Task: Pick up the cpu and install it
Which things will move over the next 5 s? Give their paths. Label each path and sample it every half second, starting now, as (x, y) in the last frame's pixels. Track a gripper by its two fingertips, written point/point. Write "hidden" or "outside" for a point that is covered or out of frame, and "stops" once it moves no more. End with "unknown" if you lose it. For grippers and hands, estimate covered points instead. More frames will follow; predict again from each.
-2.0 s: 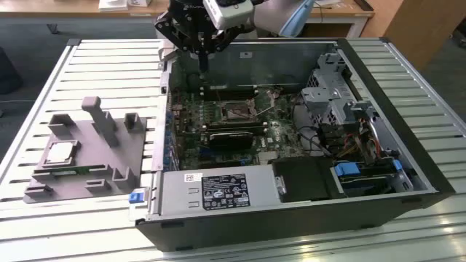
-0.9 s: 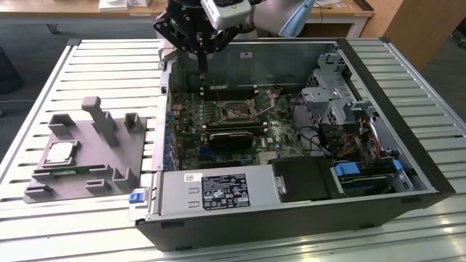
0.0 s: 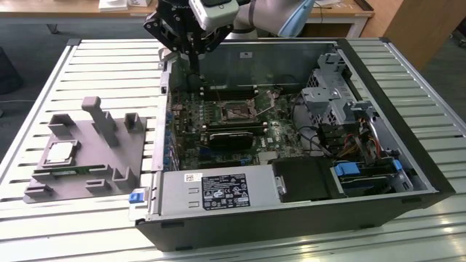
gripper: (196, 76)/(196, 76) (194, 76)/(194, 76) (192, 77)/(192, 77) (190, 77)/(190, 77) (189, 77)/(189, 77) (188, 77)/(187, 77) (186, 77)/(186, 77) (184, 78)/(184, 78) (182, 78)/(181, 78) (179, 78)/(179, 78) (177, 79)/(176, 79)

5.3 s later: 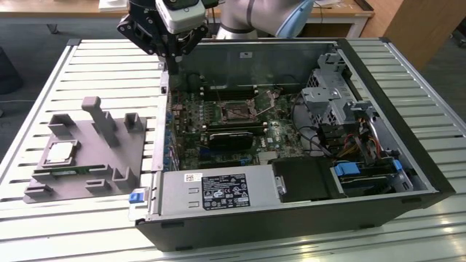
gripper: (175, 79)/(175, 79) (173, 79)/(172, 79) (170, 79)/(170, 79) (168, 79)/(168, 79) (167, 79)/(167, 79) (164, 80)/(164, 80) (158, 80)/(158, 80) (151, 81)/(150, 81) (146, 82)/(145, 82) (141, 82)/(141, 82) (139, 82)/(138, 82)

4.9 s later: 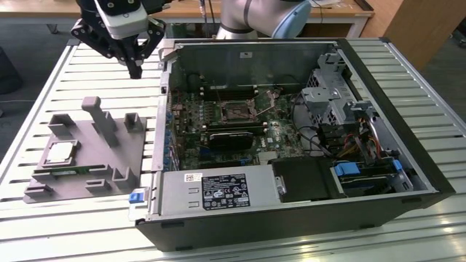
gripper: (139, 82)/(139, 82) (137, 83)/(136, 83) (134, 83)/(133, 83) (131, 84)/(131, 84) (128, 84)/(127, 84) (124, 84)/(124, 84) (121, 85)/(121, 85) (118, 85)/(117, 85) (115, 85)/(114, 85) (111, 86)/(110, 86) (108, 86)/(107, 86)

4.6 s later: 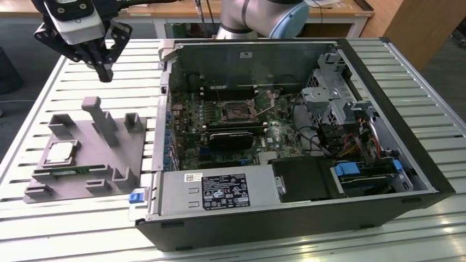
gripper: (110, 86)/(110, 86) (107, 86)/(107, 86) (104, 87)/(103, 87) (100, 87)/(100, 87) (97, 88)/(96, 88) (93, 88)/(93, 88) (90, 88)/(89, 88) (86, 89)/(85, 89) (80, 89)/(80, 89) (73, 90)/(72, 90) (64, 91)/(64, 91)

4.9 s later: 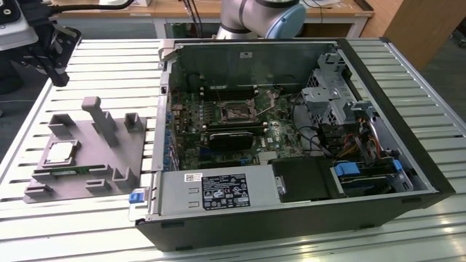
gripper: (66, 90)/(65, 90) (59, 91)/(58, 91) (52, 92)/(52, 92) (46, 92)/(46, 92) (40, 93)/(40, 93) (34, 93)/(34, 93) (26, 94)/(26, 94) (18, 94)/(18, 94) (9, 95)/(9, 95) (2, 96)/(2, 96) outside

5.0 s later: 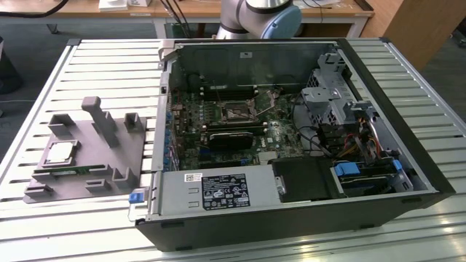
gripper: outside outside (2, 102)/(2, 102) (3, 103)/(3, 103) (4, 103)/(4, 103) (5, 105)/(5, 105) (9, 106)/(6, 106) (17, 109)/(4, 109) (25, 111)/outside (31, 112)/outside (33, 115)/outside

